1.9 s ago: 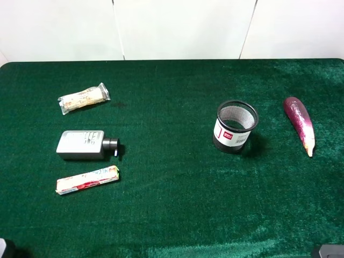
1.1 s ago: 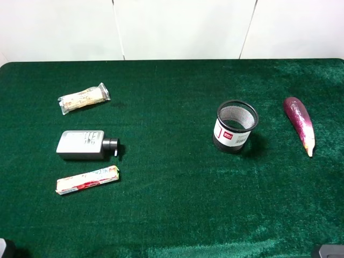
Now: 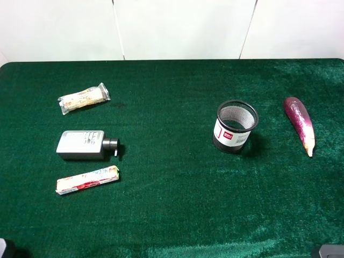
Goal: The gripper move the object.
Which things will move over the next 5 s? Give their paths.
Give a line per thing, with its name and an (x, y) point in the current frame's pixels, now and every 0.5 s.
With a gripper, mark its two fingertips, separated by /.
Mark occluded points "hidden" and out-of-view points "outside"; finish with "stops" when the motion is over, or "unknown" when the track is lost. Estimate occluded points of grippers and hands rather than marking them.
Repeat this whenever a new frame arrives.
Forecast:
gray pump bottle: (86, 145) (86, 145) (86, 145) (86, 145) (86, 145) (86, 145) (86, 145) (86, 145) (86, 145) (85, 140) (115, 103)
black robot gripper: outside outside outside (32, 129)/(24, 103) (53, 142)/(49, 120) (70, 157)/(72, 134) (70, 165)/(76, 136) (70, 163)/(75, 136) (70, 162)/(75, 136) (70, 157)/(75, 132) (107, 118)/(110, 95)

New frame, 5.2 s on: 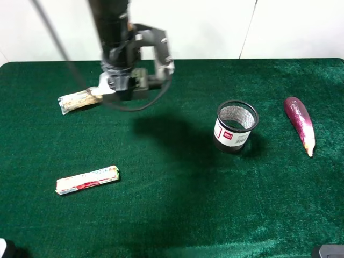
gray pump bottle: (130, 84) (187, 78) (204, 95) (206, 99) (203, 98) (200, 99) (199, 101) stops
black robot gripper: (125, 99)/(127, 77) (191, 91)/(187, 71) (209, 107)/(203, 87) (211, 112)/(205, 92) (208, 111)/(202, 91) (204, 111)/(198, 91) (203, 115)/(200, 92) (201, 114)/(203, 91) (190, 100)/(198, 81) (151, 80)/(159, 57) (105, 69)/(109, 39)

